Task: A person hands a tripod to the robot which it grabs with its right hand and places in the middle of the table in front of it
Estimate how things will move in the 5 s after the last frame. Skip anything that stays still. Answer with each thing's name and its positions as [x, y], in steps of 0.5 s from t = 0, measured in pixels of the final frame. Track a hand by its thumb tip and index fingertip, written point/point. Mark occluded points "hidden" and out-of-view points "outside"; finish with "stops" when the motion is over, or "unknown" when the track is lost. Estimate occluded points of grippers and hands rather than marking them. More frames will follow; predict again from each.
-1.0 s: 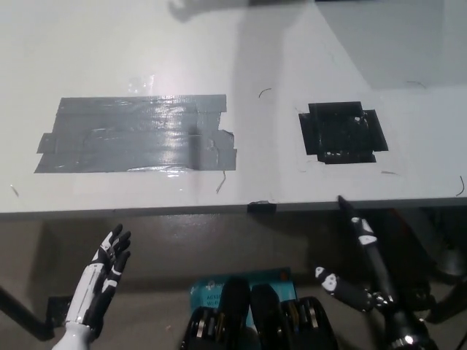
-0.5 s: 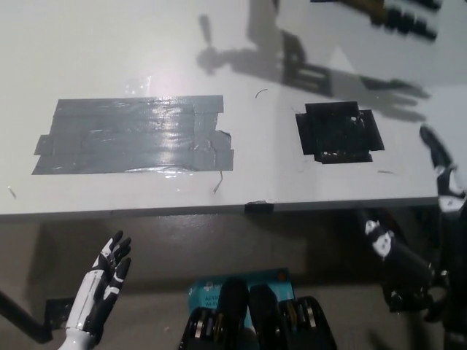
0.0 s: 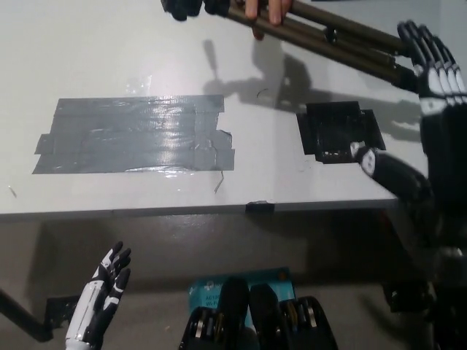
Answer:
bronze and black folded tripod: [310, 26] [310, 42] [308, 36] [305, 36] [303, 61] [301, 53] [313, 42] [339, 86] [347, 119] [351, 117] [362, 111]
left robot hand: [128, 269]/[120, 243] [129, 269]/[123, 242] [131, 262]/[124, 236] [135, 263]/[129, 236] [135, 263]/[129, 236] [136, 261]/[130, 234] [140, 260]/[134, 233] [141, 262]/[135, 234] [142, 264]/[136, 237] [144, 267]/[136, 240] [147, 268]/[137, 240]
right robot hand: [352, 147]/[401, 24] [309, 106]/[333, 6] [306, 87]/[320, 0] [319, 62]/[317, 7] [324, 79]/[320, 35] [325, 69]/[318, 24] [338, 60]/[324, 8] [355, 107]/[334, 47] [355, 138]/[338, 79] [357, 137]/[341, 80] [366, 127]/[358, 71]
human hand: [258, 38]/[285, 15] [261, 50]/[287, 26] [256, 43]/[280, 20] [257, 47]/[287, 22] [260, 74]/[282, 57] [261, 70]/[281, 37] outside outside outside outside outside

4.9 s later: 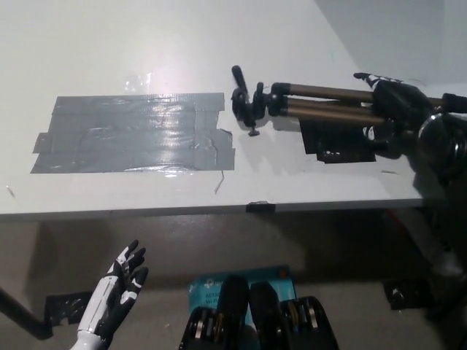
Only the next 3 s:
bronze and black folded tripod: [360, 109] [366, 116] stops
left robot hand: [146, 268]/[136, 241] [149, 266]/[137, 237] [151, 257]/[139, 227] [147, 251]/[139, 224] stops
right robot hand: [364, 131]/[355, 75] [370, 113]/[366, 61] outside outside [396, 180]/[404, 50] [335, 272]/[361, 167] [324, 273]/[347, 199]

